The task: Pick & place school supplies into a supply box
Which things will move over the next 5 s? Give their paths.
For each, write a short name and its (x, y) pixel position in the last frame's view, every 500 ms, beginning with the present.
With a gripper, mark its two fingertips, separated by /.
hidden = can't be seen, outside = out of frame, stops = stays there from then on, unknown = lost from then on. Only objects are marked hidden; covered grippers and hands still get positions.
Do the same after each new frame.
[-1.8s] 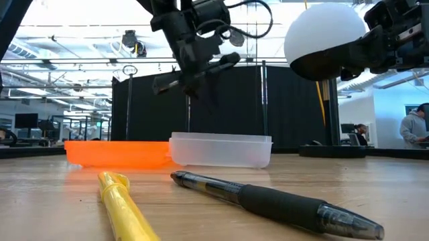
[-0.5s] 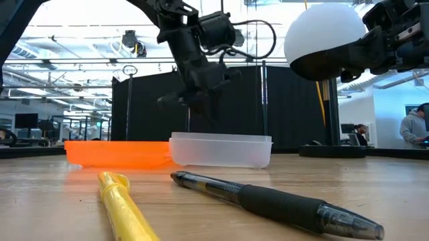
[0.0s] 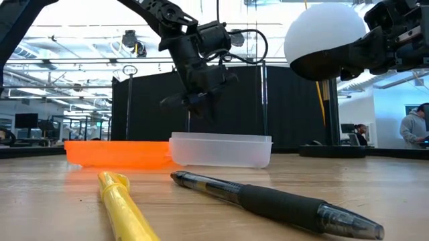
clear supply box with orange hinged lid: (172, 151) (171, 151) (158, 152) (145, 153) (133, 153) (127, 154) (131, 154) (144, 152) stops
robot's left gripper: (221, 127)/(215, 130) (221, 135)/(214, 139) (220, 136)/(213, 139) (202, 138)/(192, 140) (163, 129)/(146, 134) (200, 72)/(186, 78) (159, 153)/(158, 154) (172, 138)/(171, 139) (104, 111)/(103, 111) outside outside

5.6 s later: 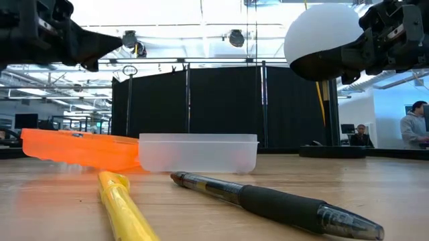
black pen: (276, 204) (276, 204) (276, 204) (276, 204) (276, 204) (276, 204) (276, 205) (276, 205) (260, 197) stops
yellow highlighter: (125, 213) (125, 213) (125, 213) (125, 213) (125, 213) (125, 213) (125, 213) (125, 213) (121, 203) (117, 211) (117, 211)
robot's left gripper: (122, 40)/(121, 39) (124, 49)/(122, 48) (109, 34)/(109, 34) (95, 38)/(93, 36) (96, 41)/(92, 38) (96, 32)/(92, 29) (96, 35)/(92, 32) (96, 38)/(92, 36) (96, 38)/(92, 35) (96, 38)/(92, 36) (96, 41)/(92, 39)
robot's right gripper: (324, 66)/(324, 66) (305, 41)/(305, 41) outside outside (209, 7)/(209, 7) (164, 87)/(170, 92) (209, 168)/(249, 191) outside (318, 236)/(329, 229) (278, 159)/(286, 160) (295, 160)/(301, 167)

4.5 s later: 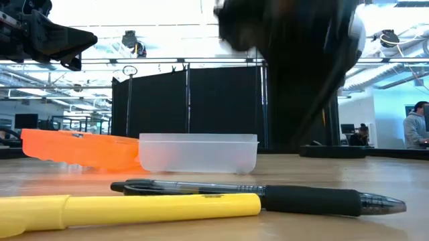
black pen: (260, 197) (260, 197) (240, 194) (208, 188) (214, 186) (258, 148) (234, 70) (189, 82) (195, 129) hidden hidden
robot's left gripper: (96, 38)/(92, 36) (96, 41)/(92, 39) (95, 46)/(92, 44) (95, 46)/(92, 44) (95, 46)/(92, 44) (95, 48)/(92, 47) (95, 48)/(92, 46) (96, 45)/(92, 43) stops
robot's right gripper: (278, 159)/(286, 160) (295, 160)/(301, 167) outside/(302, 238) (293, 229)/(292, 217) outside/(282, 229) (315, 230)/(314, 228) (217, 26)/(220, 29) (190, 98)/(193, 100) (185, 128)/(188, 130) (198, 138)/(203, 141) (194, 135)/(201, 140)

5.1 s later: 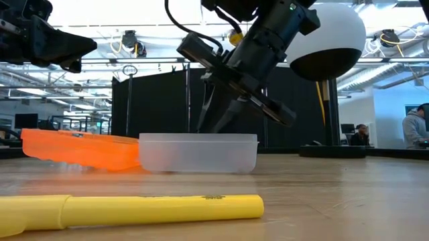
yellow highlighter: (119, 212) (119, 212) (119, 212) (119, 212) (119, 212) (119, 212) (119, 212) (119, 212) (119, 212) (119, 212) (111, 203)
robot's left gripper: (96, 44)/(92, 42) (96, 36)/(92, 34) (95, 21)/(92, 17) (100, 45)/(97, 42) (94, 66)/(90, 65) (90, 83)/(86, 82) (100, 85)/(98, 84) (103, 81)/(102, 79) (143, 51)/(143, 51) (145, 55)/(143, 54) (115, 158)/(57, 164)
robot's right gripper: (193, 135)/(203, 141) (192, 67)/(205, 80) (267, 53)/(267, 53) (301, 56)/(301, 56) (316, 57)/(316, 57) (324, 72)/(324, 72) (329, 43)/(329, 43) (335, 35)/(335, 35) (335, 37)/(335, 37) (334, 46)/(334, 46) (334, 41)/(334, 41)

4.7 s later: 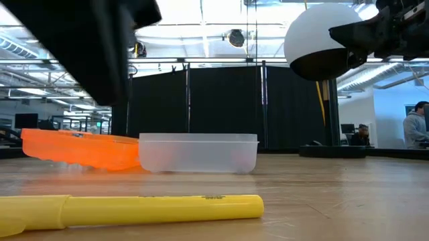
yellow highlighter: (119, 212) (106, 197) (94, 182) (82, 167) (131, 145) (181, 123) (204, 123) (208, 132) hidden hidden hidden
robot's left gripper: (118, 100)/(108, 98) (121, 184)/(57, 212) outside (72, 170)/(64, 172) (185, 34)/(183, 34) (193, 88)/(190, 88) (200, 128)/(197, 128) (204, 136)/(200, 136) (202, 156)/(199, 156) (217, 148)/(194, 150) (193, 40)/(182, 41)
robot's right gripper: (334, 41)/(334, 41) (334, 41)/(334, 41) (334, 40)/(334, 40) (334, 42)/(334, 42) (334, 44)/(334, 44) (333, 47)/(333, 47) (333, 47)/(333, 47) (334, 30)/(334, 30) (334, 28)/(334, 28) (334, 33)/(334, 33) (335, 31)/(335, 31)

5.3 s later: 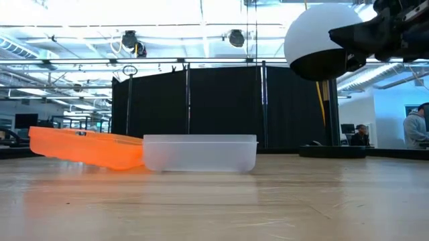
robot's left gripper: outside (134, 4)/(134, 4) (116, 26)/(116, 26) (107, 21)/(107, 21) (105, 34)/(104, 33) (102, 59)/(102, 59) (99, 64)/(99, 64) (97, 80)/(96, 80) (100, 75)/(96, 74) stops
robot's right gripper: (335, 41)/(335, 41) (334, 43)/(334, 43) (334, 47)/(334, 47) (342, 22)/(342, 22) (337, 45)/(337, 45) (337, 56)/(337, 56) (337, 47)/(337, 47) (337, 58)/(337, 58) stops

